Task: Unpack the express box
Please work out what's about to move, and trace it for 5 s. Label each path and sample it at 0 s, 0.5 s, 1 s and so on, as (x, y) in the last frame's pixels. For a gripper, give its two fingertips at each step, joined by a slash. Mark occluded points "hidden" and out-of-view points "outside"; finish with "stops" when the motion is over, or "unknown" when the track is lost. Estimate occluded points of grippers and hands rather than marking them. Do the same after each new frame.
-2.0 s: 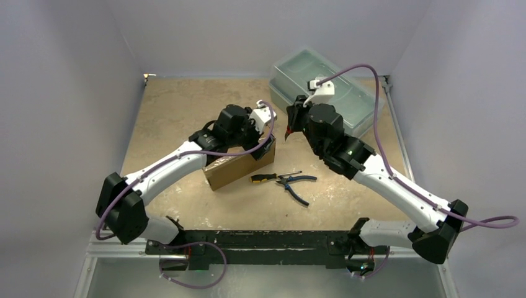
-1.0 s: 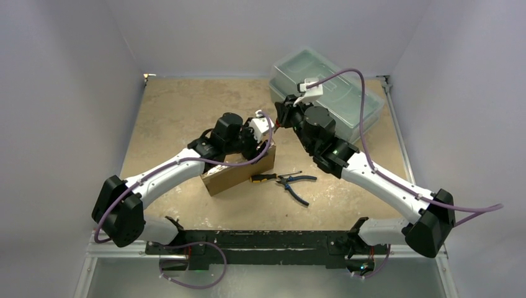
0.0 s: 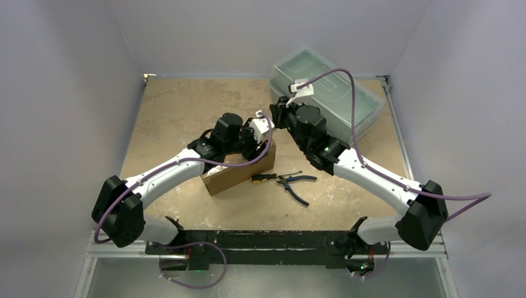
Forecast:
brown cardboard box: (238, 165) (238, 166) (238, 166) (239, 166) (239, 166) (239, 166) (233, 162) (217, 148) (224, 146) (223, 150) (221, 151)
red utility knife: (275, 125) (275, 129) (276, 133) (279, 139) (279, 140) (278, 132) (295, 140) (301, 155) (298, 162) (289, 167) (260, 188)
robot's left gripper: (261, 140)/(269, 152) (260, 140)/(268, 152) (260, 140)/(268, 152) (260, 140)/(268, 152) (261, 141)/(269, 153) (261, 139)/(269, 151) (258, 136)/(267, 147) (217, 115)/(229, 117) (203, 121)/(207, 110) (176, 132)/(187, 114) (180, 163)/(192, 151)
robot's right gripper: (272, 105)/(276, 104) (271, 109)/(275, 108) (273, 114)/(277, 114) (275, 119)/(279, 118) (278, 123)/(282, 122) (278, 112)/(282, 112) (300, 112)/(304, 113) (303, 135)/(307, 135) (297, 140)/(301, 140) (291, 145)/(295, 144) (245, 174)/(248, 172)

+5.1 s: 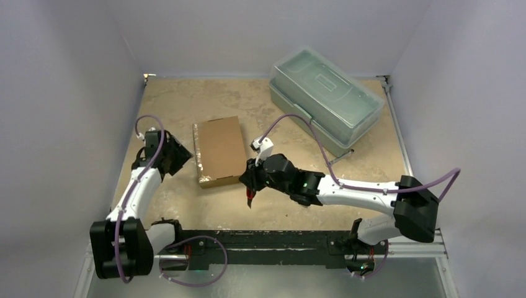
brown cardboard box: (221, 151) (223, 151) (232, 148) stops
red utility knife: (251, 195) (251, 187) (257, 180) (252, 173) (226, 156) (216, 150) (208, 146) (204, 146) stops
robot's left gripper: (183, 164)/(192, 156) (205, 178)/(206, 177) (208, 169)/(211, 167) (190, 124)/(202, 115) (199, 117)/(210, 113) (206, 118)/(214, 116) (209, 120)/(215, 119) stops
robot's right gripper: (241, 177)/(244, 175) (243, 165)/(246, 164) (255, 159)/(258, 158) (246, 155)/(250, 153) (217, 140)/(221, 138) (207, 136)/(210, 134) (198, 134)/(201, 131) (194, 133)/(198, 130) (194, 135)/(197, 133) (193, 135)/(197, 133) (193, 125)/(196, 122)

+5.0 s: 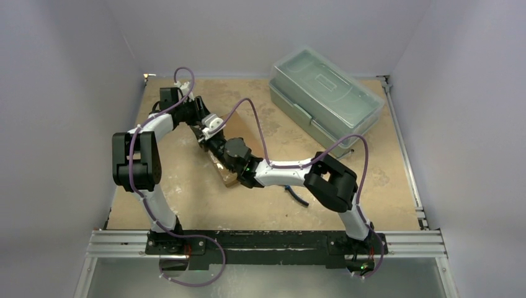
red utility knife: (204, 144) (204, 144) (203, 146) (204, 147) (206, 149) (208, 151) (210, 154) (212, 157) (216, 162) (223, 169) (228, 175)
robot's left gripper: (209, 120)/(215, 118) (209, 120)/(215, 118) (209, 120)/(215, 118) (187, 116)/(199, 108) (197, 139)/(206, 131) stops
robot's right gripper: (192, 125)/(196, 123) (194, 128)/(198, 126) (196, 133)/(199, 131) (198, 133)/(201, 131) (200, 135)/(203, 132) (201, 140)/(205, 138) (204, 140)/(207, 138) (208, 145)/(212, 143) (213, 152)/(217, 150) (219, 158)/(222, 156) (225, 164)/(228, 162)

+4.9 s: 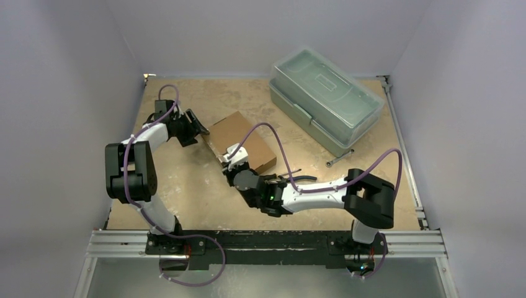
brown cardboard box: (240, 147) (238, 147) (236, 148) (235, 149) (235, 149) (231, 147) (221, 146) (224, 149) (226, 151) (226, 151) (222, 154)
red utility knife: (229, 175) (224, 175) (210, 153) (246, 164) (269, 179) (266, 179) (264, 158) (257, 129) (267, 143) (268, 157) (257, 147)
robot's left gripper: (198, 140)/(207, 132) (197, 138)/(206, 131) (196, 138)/(205, 131) (194, 119)/(205, 112) (204, 114)/(211, 109) (210, 122)/(218, 118) (185, 141)/(193, 134) (184, 175)/(193, 163) (182, 132)/(192, 124) (199, 122)/(209, 117) (199, 141)/(207, 133)
robot's right gripper: (224, 163)/(228, 161) (218, 161)/(222, 158) (207, 140)/(211, 138) (224, 136)/(228, 134) (266, 161)/(270, 161) (263, 167)/(267, 166) (257, 153)/(261, 152) (252, 111)/(255, 110) (264, 121)/(268, 121) (277, 138)/(280, 140) (265, 128)/(269, 130)

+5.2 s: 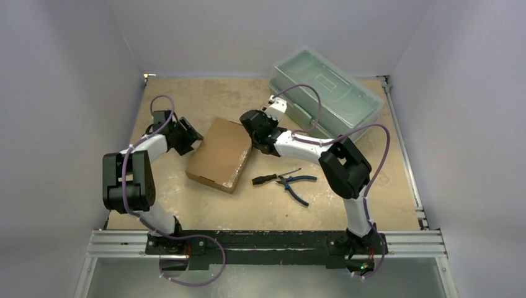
red utility knife: (253, 143) (252, 128) (250, 119) (249, 122) stops
robot's left gripper: (196, 147)/(204, 139) (183, 150)/(193, 141) (211, 149)/(221, 151) (241, 173)/(248, 189) (237, 175)/(242, 187) (233, 164)/(240, 174) stops
robot's right gripper: (262, 121)/(265, 122) (253, 101)/(256, 101) (248, 95)/(252, 95) (246, 100)/(250, 100) (248, 101)/(252, 101) (248, 97)/(252, 97) (247, 99)/(251, 100) stops

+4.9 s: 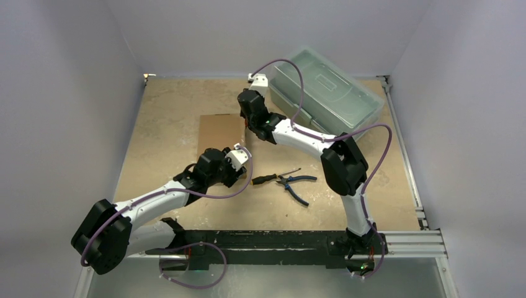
red utility knife: (247, 122) (246, 126) (246, 132) (246, 137) (247, 141) (247, 143) (247, 147) (247, 149) (247, 153) (247, 155) (247, 157)
robot's left gripper: (233, 163)/(240, 173) (233, 163)/(240, 173) (233, 163)/(240, 172) (234, 162)/(241, 169) (234, 161)/(241, 169) (234, 161)/(241, 169) (234, 161)/(241, 169) (235, 161)/(242, 169) (235, 161)/(243, 170) (228, 153)/(240, 157) (226, 182)/(230, 173)
robot's right gripper: (245, 102)/(249, 103) (246, 106)/(250, 106) (244, 114)/(248, 114) (245, 119)/(249, 120) (246, 124)/(250, 124) (246, 126)/(250, 126) (247, 132)/(251, 132) (249, 136)/(253, 136) stops

